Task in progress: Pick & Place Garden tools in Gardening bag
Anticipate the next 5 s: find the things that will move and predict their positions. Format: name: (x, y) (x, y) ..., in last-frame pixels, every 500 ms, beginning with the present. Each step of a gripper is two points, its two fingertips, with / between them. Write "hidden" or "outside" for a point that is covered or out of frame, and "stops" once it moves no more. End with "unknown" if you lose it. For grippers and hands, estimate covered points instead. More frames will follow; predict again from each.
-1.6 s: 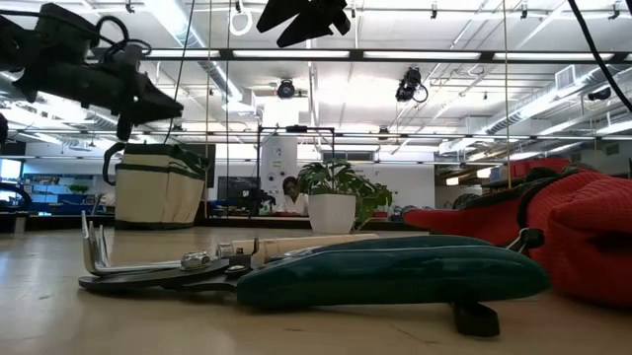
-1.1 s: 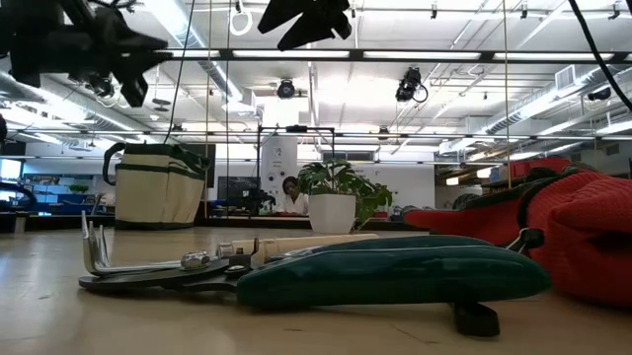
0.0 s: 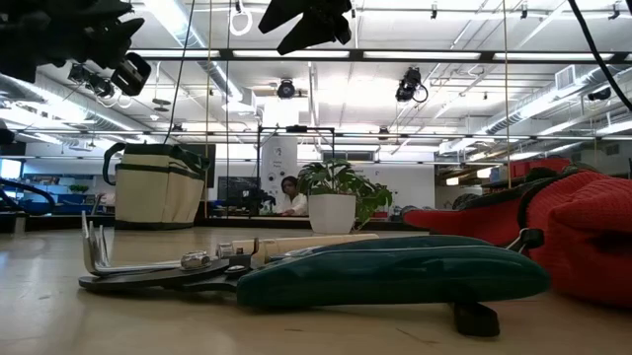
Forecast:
red and black gardening glove: (548, 232) (548, 232) (548, 232) (548, 232) (548, 232) (548, 232) (548, 232) (548, 234) (539, 236) (534, 236) (498, 213)
robot's left gripper: (138, 23)/(127, 10) (129, 50)/(117, 36) (102, 69)/(85, 56) (116, 46)/(100, 33) (116, 32)/(100, 18) stops
robot's right gripper: (261, 32)/(277, 52) (261, 32)/(278, 53) (268, 40)/(285, 61) (333, 62)/(354, 90) (397, 31)/(428, 71) (457, 73)/(493, 107) (492, 154)/(534, 182) (491, 199)/(536, 225) (463, 209)/(511, 234) (471, 244)/(502, 256) (452, 238)/(455, 239)

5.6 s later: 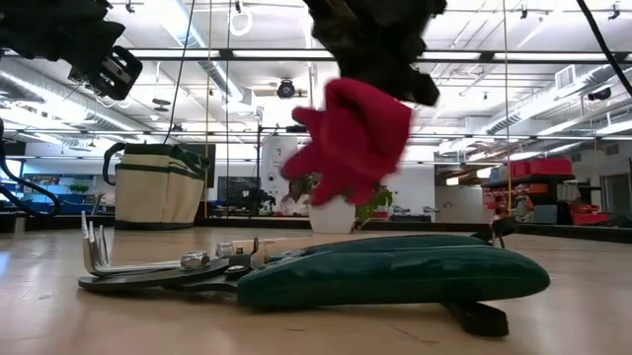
red and black gardening glove: (349, 141) (281, 59) (235, 13) hidden hidden hidden hidden hidden hidden (202, 2) (207, 7)
robot's left gripper: (116, 29)/(100, 14) (128, 4)/outside outside outside outside outside outside outside outside outside outside
robot's right gripper: (337, 139)/(338, 139) (274, 52)/(274, 52) outside outside outside outside outside outside outside outside outside

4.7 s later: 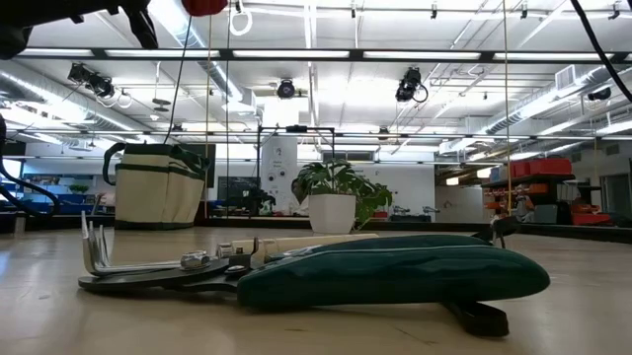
red and black gardening glove: (204, 4) (209, 10) (178, 37) (172, 51) (170, 68) (167, 80) (168, 100) (175, 125) (174, 131) (171, 134) (172, 142)
robot's left gripper: outside outside outside (169, 20)/(169, 20) (156, 33)/(156, 33) (152, 42)/(152, 42) (157, 65)/(157, 65) (172, 102)/(172, 102) (159, 115)/(159, 115) (157, 123)/(157, 123) (158, 139)/(159, 139)

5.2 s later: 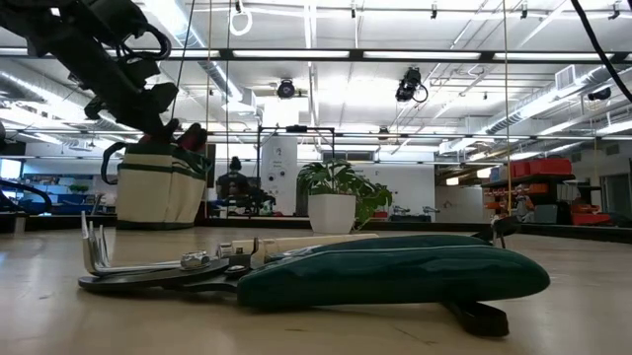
hand rake with wooden handle: (233, 251) (233, 251) (233, 251) (233, 251) (233, 251) (233, 251) (233, 251) (233, 251) (232, 225) (230, 182) (229, 139)
robot's left gripper: (164, 133)/(165, 133) (161, 117)/(167, 117) (162, 113)/(170, 113) (183, 111)/(187, 106) stops
robot's right gripper: outside outside outside (226, 2)/(235, 21) (247, 20)/(253, 49) (281, 143)/(281, 153) (328, 214)/(321, 212) (347, 240)/(336, 236) (355, 286)/(343, 275) (349, 280)/(346, 277) (315, 193)/(314, 193)

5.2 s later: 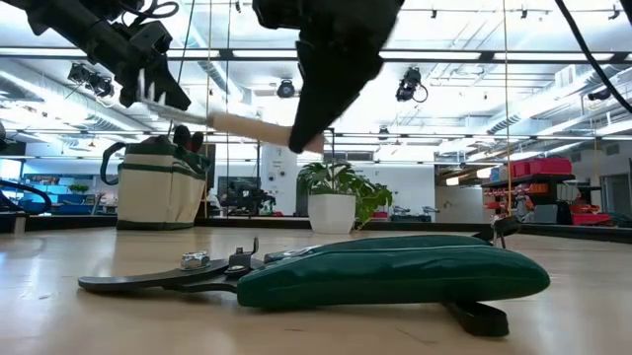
hand rake with wooden handle: (228, 121) (194, 45) (191, 11) (203, 11) (206, 14) hidden hidden hidden hidden hidden hidden
robot's left gripper: (185, 109)/(188, 103) (187, 105)/(190, 100) (200, 87)/(201, 80) (209, 62)/(208, 53) (211, 30)/(207, 20) (206, 7)/outside outside outside outside outside outside
robot's right gripper: (296, 153)/(297, 153) (233, 83)/(236, 85) (199, 32)/(203, 35) (197, 13)/(201, 17) outside/(195, 3) outside outside outside outside stops

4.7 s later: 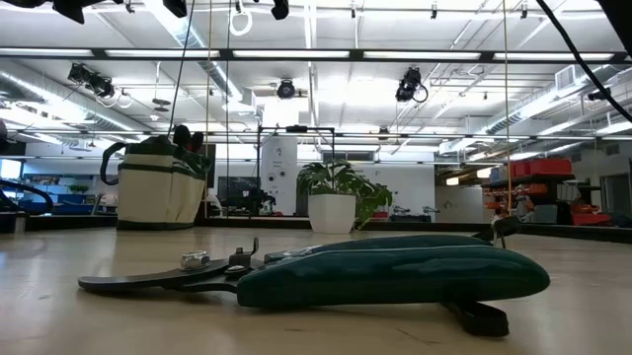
hand rake with wooden handle: hidden hidden hidden hidden (204, 11) (183, 25) (171, 54) (159, 83) (161, 103) (161, 112) (161, 114)
robot's left gripper: outside outside outside outside outside (193, 36)/(195, 33) (181, 71)/(185, 70) (163, 94)/(169, 94) (165, 106)/(170, 106) (167, 110)/(172, 111) (166, 117)/(172, 117)
robot's right gripper: outside outside outside outside (202, 9)/(217, 21) (205, 17)/(218, 27) stops

